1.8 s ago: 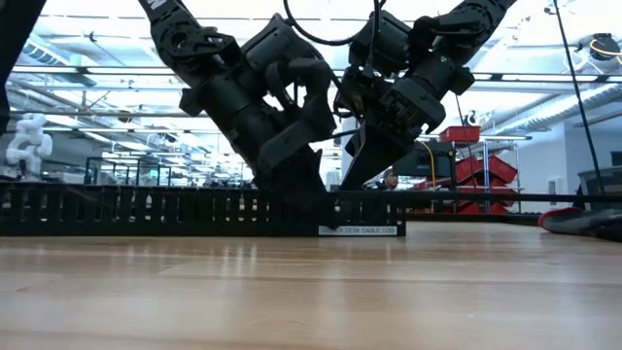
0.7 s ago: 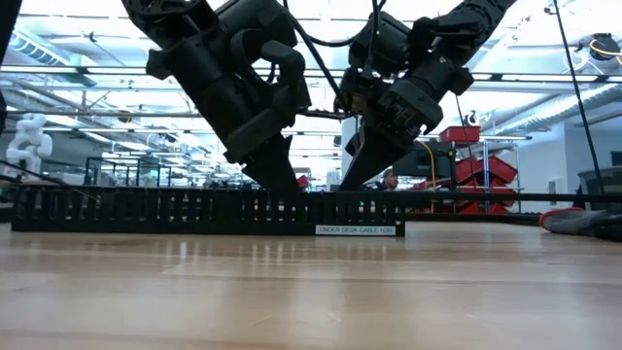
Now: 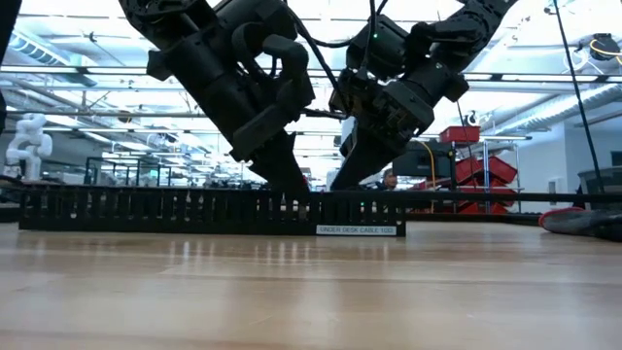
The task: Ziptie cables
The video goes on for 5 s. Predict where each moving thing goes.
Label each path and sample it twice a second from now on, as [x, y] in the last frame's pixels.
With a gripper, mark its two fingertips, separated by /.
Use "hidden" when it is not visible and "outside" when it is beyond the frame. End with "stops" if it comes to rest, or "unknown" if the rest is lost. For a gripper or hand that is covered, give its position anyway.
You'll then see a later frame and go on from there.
black slotted cable duct: [213, 211] [214, 209] [216, 211] [218, 211] [221, 211] [224, 211] [225, 211] [228, 211] [228, 211] [226, 211] [198, 210]
thin dark cable bundle: [57, 189] [56, 187] [61, 186] [63, 177] [65, 178] [66, 179] [68, 177] [66, 178] [66, 180] [63, 183] [49, 188]
robot's left gripper: [309, 184]/[315, 185] [315, 181]/[320, 181] [316, 190]/[322, 191] [317, 191]/[323, 192] [318, 196]/[324, 194] [318, 187]/[329, 186] [324, 171]/[335, 172] [329, 182]/[339, 182] [333, 194]/[342, 196] [333, 194]/[341, 196] [307, 187]/[311, 188]
robot's right gripper: [340, 210]/[340, 210] [326, 190]/[326, 190] [343, 171]/[343, 171] [376, 193]/[376, 193] [373, 197]/[373, 197] [374, 198]/[374, 198] [376, 199]/[376, 199] [376, 199]/[376, 199] [376, 199]/[376, 199] [358, 205]/[358, 206] [354, 206]/[354, 206]

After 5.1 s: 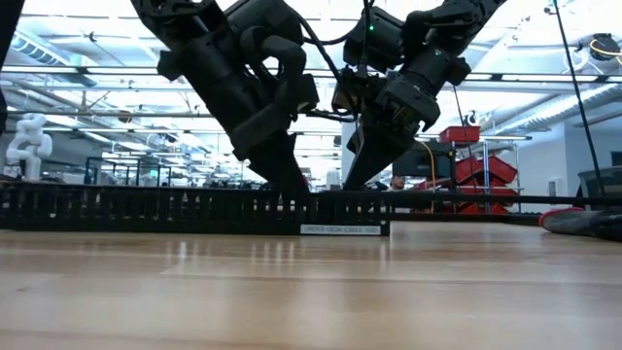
black slotted cable duct: [192, 210] [196, 210] [199, 211] [197, 211] [197, 211] [192, 211] [181, 212] stops
long black duct cover strip: [470, 198] [468, 198] [466, 197] [466, 197] [466, 197] [465, 197] [461, 197] stops
robot's left gripper: [309, 186]/[313, 187] [318, 185]/[323, 186] [319, 187]/[323, 187] [315, 188]/[322, 188] [293, 170]/[299, 173] [289, 181]/[296, 185] [287, 162]/[295, 164] [297, 160]/[316, 153] [294, 169]/[314, 168] [292, 192]/[311, 199] [294, 193]/[307, 198]

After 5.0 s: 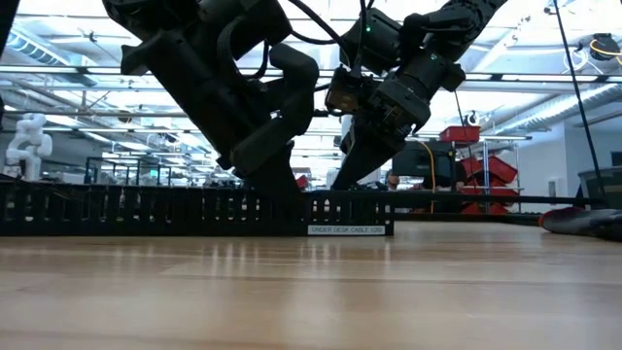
long black duct cover strip: [456, 197] [441, 195] [440, 195] [440, 195] [439, 195] [438, 195] [438, 196] [437, 196] [432, 195] [424, 195] [426, 194]
robot's left gripper: [294, 193]/[307, 198] [295, 192]/[307, 197] [292, 194]/[306, 201] [277, 164]/[289, 168] [265, 185]/[276, 189] [271, 186]/[282, 188] [280, 194]/[291, 199] [278, 197]/[287, 201] [278, 197]/[287, 201] [276, 196]/[285, 200] [250, 184]/[255, 190]
robot's right gripper: [343, 209]/[343, 209] [327, 206]/[327, 206] [320, 212]/[320, 212] [319, 212]/[319, 212] [319, 212]/[319, 212] [319, 212]/[319, 212] [320, 212]/[320, 212] [317, 210]/[317, 210] [305, 201]/[305, 201] [291, 212]/[291, 212] [291, 213]/[291, 213]

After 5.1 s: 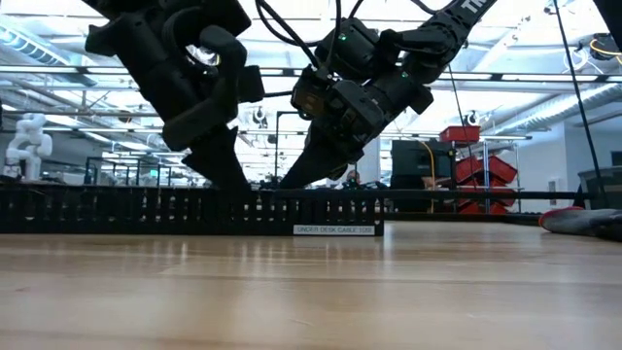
long black duct cover strip: [427, 194] [429, 195] [432, 195] [433, 195] [429, 195] [426, 195] [426, 195] [423, 195] [421, 195] [420, 195] [414, 196]
robot's left gripper: [247, 185]/[252, 190] [249, 195]/[254, 200] [252, 194]/[257, 197] [256, 192]/[260, 194] [256, 192]/[261, 193] [260, 190]/[269, 191] [269, 184]/[275, 185] [272, 207]/[278, 210] [273, 205]/[279, 209] stops
robot's right gripper: [291, 213]/[291, 213] [292, 213]/[292, 213] [290, 211]/[290, 211] [281, 204]/[281, 204] [288, 210]/[288, 210] [289, 211]/[289, 211] [289, 211]/[289, 211] [289, 211]/[289, 211] [289, 211]/[289, 211] [281, 204]/[281, 204] [277, 189]/[277, 189]

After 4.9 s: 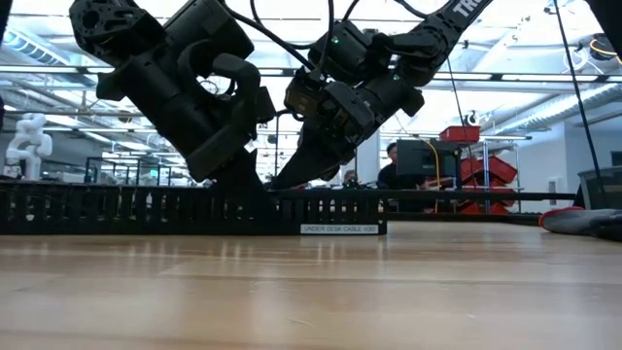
long black duct cover strip: [415, 195] [412, 196] [410, 196] [411, 195] [406, 195] stops
robot's left gripper: [275, 204]/[281, 206] [276, 202]/[283, 205] [276, 203]/[283, 205] [275, 203]/[282, 206] [277, 202]/[283, 204] [276, 203]/[282, 205] [276, 202]/[283, 205] [275, 205]/[282, 207] [262, 216]/[271, 211] [247, 179]/[254, 169] [241, 199]/[249, 198]
robot's right gripper: [276, 196]/[276, 196] [301, 174]/[299, 177] [312, 190]/[311, 191] [287, 200]/[287, 200] [284, 157]/[284, 158] [332, 187]/[332, 187] [331, 186]/[331, 186] [330, 201]/[330, 201] stops

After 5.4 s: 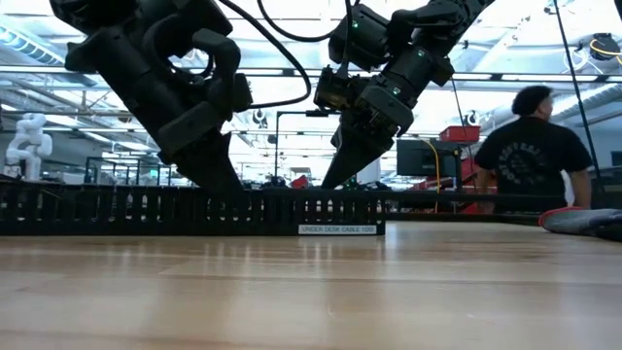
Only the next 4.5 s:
black slotted cable duct: [171, 211] [171, 211] [162, 212] [153, 211] [157, 211] [156, 211] [158, 209] [163, 206] [170, 209] [173, 209]
long black duct cover strip: [402, 195] [391, 195] [379, 194] [377, 194] [376, 194] stops
thin dark cable bundle: [35, 190] [35, 190] [27, 189] [20, 187] [21, 185] [22, 192] [23, 191] [27, 189] [38, 186] [52, 162]
robot's left gripper: [242, 196]/[249, 197] [244, 195]/[251, 196] [228, 201]/[231, 197] [208, 202]/[209, 196] [230, 192]/[232, 188] [230, 192]/[232, 187] [229, 192]/[231, 188] [236, 185]/[237, 186] [243, 191]/[244, 193] [250, 191]/[255, 190]
robot's right gripper: [330, 204]/[330, 204] [312, 207]/[312, 207] [307, 205]/[307, 205] [307, 205]/[307, 205] [293, 195]/[293, 195] [291, 212]/[291, 212] [287, 207]/[287, 207] [286, 141]/[283, 145] [289, 147]/[289, 150] [291, 151]/[291, 154]

